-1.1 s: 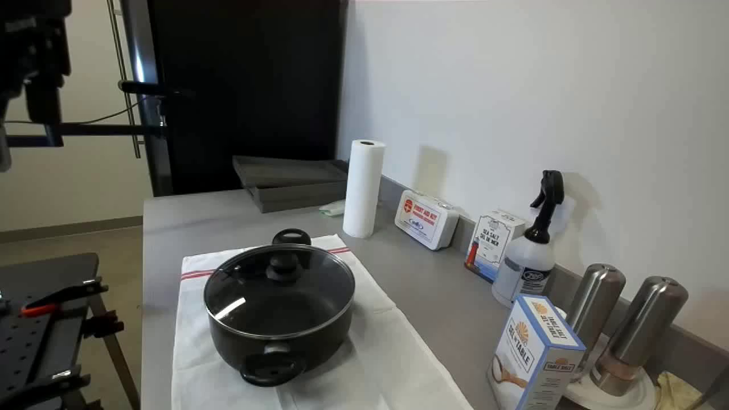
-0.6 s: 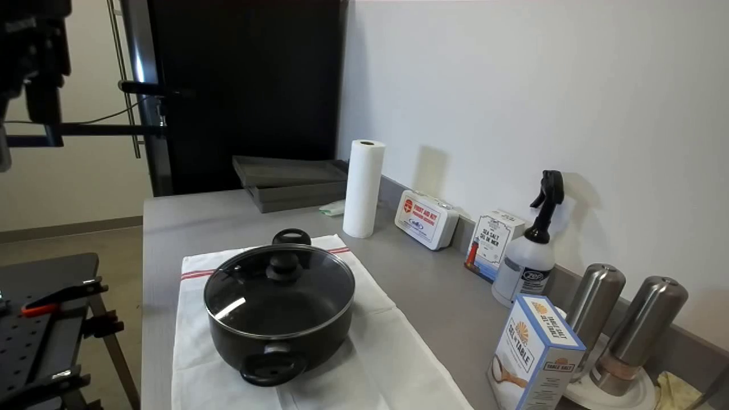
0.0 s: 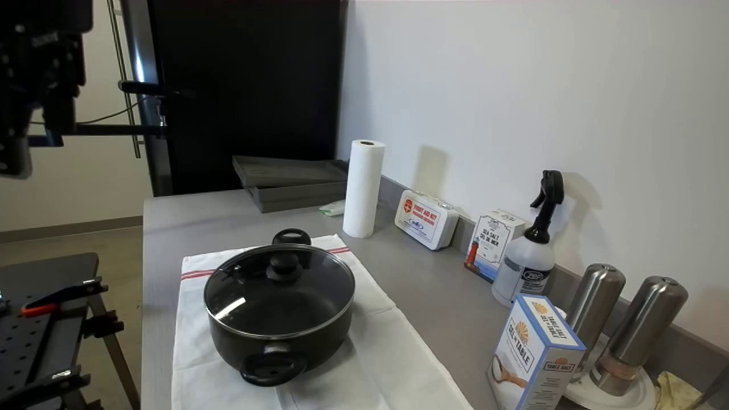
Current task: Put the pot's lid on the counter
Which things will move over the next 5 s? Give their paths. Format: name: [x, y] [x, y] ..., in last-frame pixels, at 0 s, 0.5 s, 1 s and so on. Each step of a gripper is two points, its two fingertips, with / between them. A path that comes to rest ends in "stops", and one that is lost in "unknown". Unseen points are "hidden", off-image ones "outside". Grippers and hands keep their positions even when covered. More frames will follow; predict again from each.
glass pot lid with black knob: [279, 289] [279, 289] [279, 289] [279, 289] [279, 289] [279, 289] [279, 289] [279, 289] [280, 289] [280, 279] [279, 267]
gripper: [5, 178]/[56, 137] [103, 199]/[129, 167] [186, 221]/[199, 194] [223, 243]/[228, 216] [248, 256]/[246, 230] [272, 266]/[267, 240] [282, 275]/[277, 247] [282, 279]/[278, 253] [282, 277]/[279, 262] [284, 275]/[281, 260] [285, 254]/[282, 241]

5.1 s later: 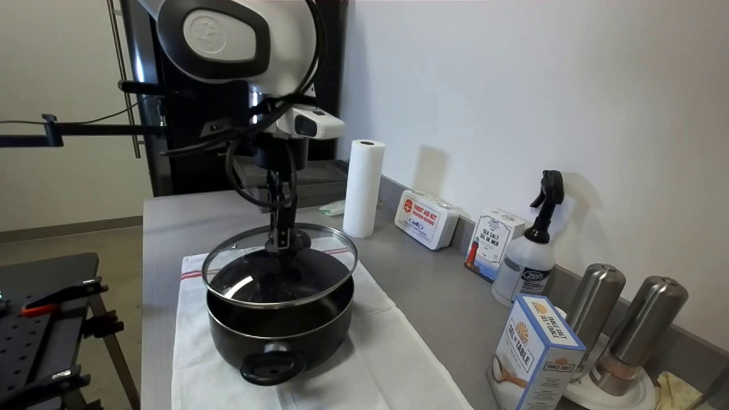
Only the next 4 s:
glass pot lid with black knob: [279, 264] [256, 248] [229, 229] [210, 234] [202, 241] [225, 251] [244, 261] [247, 261] [250, 262]
gripper: [282, 250]/[278, 237] [261, 234]/[254, 225] [236, 216]/[226, 209] [209, 214]/[197, 209] [208, 229]/[195, 223] [231, 239]/[218, 233] [250, 253]/[239, 247] [257, 253]/[244, 246] [269, 245]/[247, 233]

